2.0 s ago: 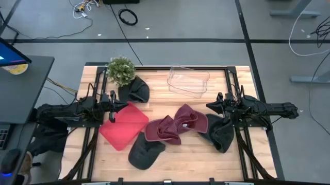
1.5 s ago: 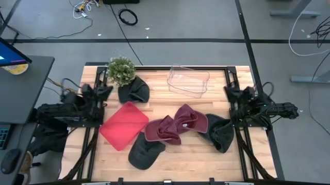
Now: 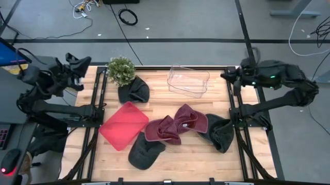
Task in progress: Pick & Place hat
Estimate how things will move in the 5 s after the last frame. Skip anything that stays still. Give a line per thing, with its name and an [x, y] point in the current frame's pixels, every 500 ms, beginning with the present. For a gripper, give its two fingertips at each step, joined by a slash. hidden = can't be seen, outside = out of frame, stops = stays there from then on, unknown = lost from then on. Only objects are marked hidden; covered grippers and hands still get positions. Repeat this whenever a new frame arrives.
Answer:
black cap: [217, 133] [217, 133] [217, 133] [217, 133] [217, 133] [217, 133] [219, 135] [222, 127] [213, 117] [188, 94] [165, 76]
maroon cap: [190, 119] [190, 119] [190, 119] [190, 119] [190, 119] [190, 119] [191, 120] [189, 119] [184, 114] [188, 113] [191, 113]
robot's left gripper: [93, 58]/[93, 58] [99, 65]/[99, 65] [104, 71]/[104, 71] [105, 72]/[105, 72] [105, 72]/[105, 72] [105, 72]/[105, 72] [105, 72]/[105, 72] [105, 72]/[105, 72] [105, 72]/[105, 72] [112, 71]/[112, 72] [135, 69]/[138, 77]
robot's right gripper: [219, 78]/[219, 77] [216, 94]/[217, 92] [221, 114]/[226, 105] [218, 122]/[222, 114] [216, 121]/[221, 113] [213, 123]/[217, 116] [220, 123]/[221, 123] [227, 115]/[227, 115] [220, 108]/[220, 108] [200, 85]/[200, 85] [178, 74]/[178, 74]

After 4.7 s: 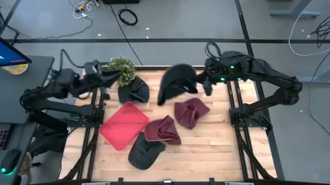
black cap: [177, 83] [157, 72] [153, 73] [151, 70] [139, 63] [142, 66] [144, 66] [145, 62] [165, 62] [190, 63] [189, 71]
robot's left gripper: [123, 70]/[124, 73] [139, 68]/[143, 78] [143, 69]/[146, 76] [141, 66]/[141, 67] [139, 60]/[139, 61] [150, 68]/[150, 69] [150, 69]/[151, 69] [149, 71]/[152, 75] [141, 73]/[147, 79] stops
robot's right gripper: [191, 78]/[191, 78] [172, 72]/[172, 71] [168, 72]/[168, 72] [172, 74]/[174, 70] [171, 65]/[172, 67] [161, 63]/[163, 68] [161, 61]/[162, 63] [162, 58]/[162, 58] [186, 55]/[187, 55] [198, 66]/[199, 66] [191, 83]/[192, 83]

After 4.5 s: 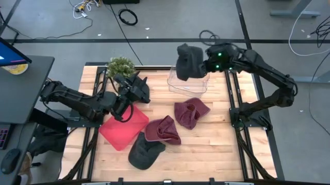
black cap: [190, 63] [189, 71] [187, 79] [186, 83] [185, 83] [183, 84] [181, 85] [177, 84] [177, 84] [180, 84] [182, 84]
maroon cap: [191, 113] [190, 116] [189, 119] stops
robot's right gripper: [198, 66]/[199, 66] [191, 83]/[192, 83] [192, 84]/[192, 84] [193, 84]/[194, 84] [193, 79]/[193, 79] [187, 83]/[187, 83] [183, 84]/[183, 84] [174, 84]/[179, 83] [173, 80]/[179, 79] [179, 76]/[185, 75] [186, 70]/[192, 68]

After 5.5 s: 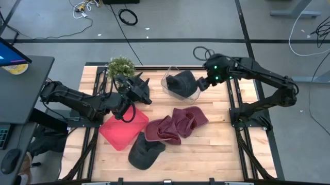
maroon cap: [189, 121] [189, 121] [189, 121] [189, 121] [189, 119] [188, 114] [189, 110] [190, 110] [184, 109] [180, 109] [179, 108]
robot's left gripper: [143, 72]/[149, 78] [144, 73]/[150, 78] [150, 76]/[156, 82] [152, 77]/[157, 84] [152, 77]/[157, 84] [151, 77]/[156, 83] [160, 85]/[164, 93] [162, 100]/[161, 108] [162, 99]/[161, 107] [163, 108]/[160, 116] [164, 108]/[162, 116]
robot's right gripper: [196, 85]/[202, 82] [202, 109]/[206, 103] [207, 126]/[209, 118] [206, 128]/[205, 121] [203, 126]/[204, 125] [204, 124]/[204, 124] [207, 121]/[207, 120] [209, 120]/[209, 120] [203, 119]/[203, 119] [198, 118]/[198, 118] [198, 117]/[198, 117]

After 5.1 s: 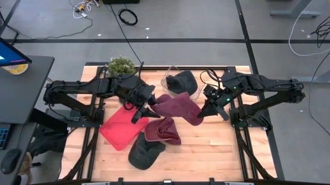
maroon cap: [179, 108] [180, 108] [172, 111] [158, 116] [147, 119] [139, 119] [131, 118] [128, 123] [127, 129] stops
robot's left gripper: [164, 110]/[161, 117] [163, 112]/[162, 113] [163, 108]/[162, 109] [161, 107]/[161, 108] [137, 105]/[137, 106] [126, 105]/[125, 106] [125, 110]/[124, 111] [123, 118]/[122, 119] [125, 119]/[124, 120] [124, 124]/[123, 124] [132, 117]/[131, 118]
robot's right gripper: [198, 117]/[198, 116] [197, 113]/[197, 113] [201, 115]/[199, 110] [202, 103]/[203, 97] [202, 99]/[203, 94] [200, 94]/[201, 90] [197, 93]/[199, 90] [193, 95]/[195, 91] stops

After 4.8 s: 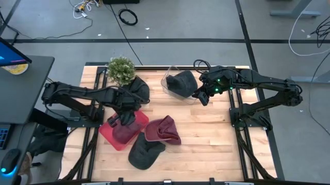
robot's left gripper: [131, 120]/[130, 121] [133, 116]/[132, 117] [138, 109]/[134, 114] [146, 102]/[143, 111] [148, 116]/[144, 125] [154, 127]/[153, 136] [157, 123]/[158, 132] [151, 114]/[152, 123] [142, 110]/[142, 118] [138, 109]/[139, 117] [139, 109]/[139, 117]
robot's right gripper: [192, 96]/[194, 93] [192, 97]/[194, 94] [192, 99]/[195, 95] [193, 107]/[197, 103] [190, 111]/[193, 106] [192, 116]/[192, 110] [191, 122]/[190, 115] [190, 134]/[191, 128] [182, 143]/[185, 137] [177, 145]/[180, 137] [174, 144]/[177, 136]

